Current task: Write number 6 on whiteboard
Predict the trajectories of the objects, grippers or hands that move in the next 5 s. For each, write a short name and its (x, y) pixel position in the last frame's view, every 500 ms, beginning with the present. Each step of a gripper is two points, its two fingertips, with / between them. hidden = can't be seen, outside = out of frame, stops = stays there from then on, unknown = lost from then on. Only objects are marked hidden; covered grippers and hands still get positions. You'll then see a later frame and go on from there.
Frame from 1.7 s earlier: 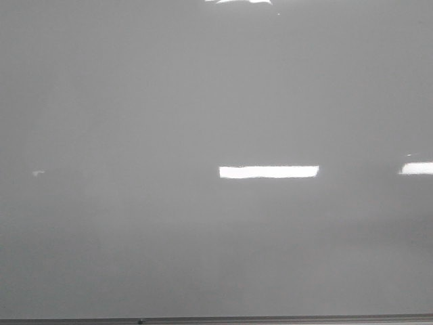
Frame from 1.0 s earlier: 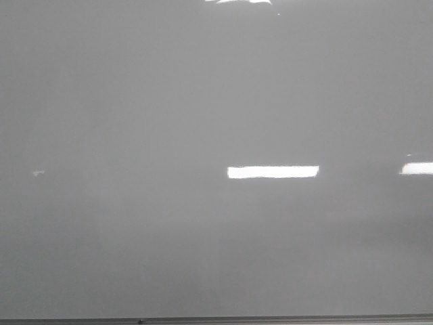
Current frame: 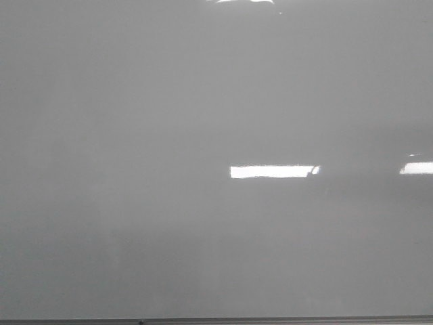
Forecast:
whiteboard marker with taped black ball: hidden hidden hidden hidden hidden hidden hidden hidden (189, 122) (203, 120) (230, 125)
left gripper: outside outside outside outside outside outside outside outside (157, 160)/(150, 128) (173, 157)/(166, 118) (185, 169)/(176, 102)
right gripper: outside outside outside outside outside outside outside outside (289, 117)/(298, 56) (227, 106)/(229, 80) (257, 116)/(250, 85)

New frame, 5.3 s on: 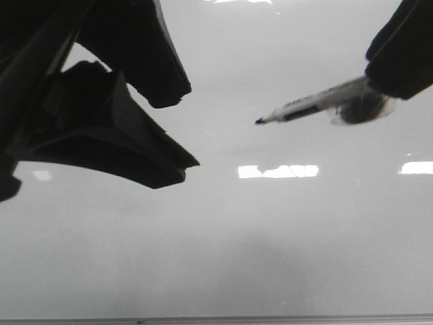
whiteboard marker with taped black ball: (345, 95) (345, 54) (286, 76) (234, 121) (183, 165) (191, 124) (238, 103) (203, 100) (167, 97) (137, 93) hidden
left gripper: (189, 171)/(180, 96) (204, 110)/(194, 91) outside outside outside outside outside outside outside (134, 112)/(124, 83) outside
right gripper: (379, 89)/(372, 62) (377, 51)/(375, 29) (309, 76)/(304, 60) (255, 120)/(246, 100) (202, 165)/(187, 141) (211, 129)/(198, 100) (269, 99)/(264, 74) (239, 93)/(230, 64) (209, 86)/(197, 54) (180, 91)/(169, 38) outside

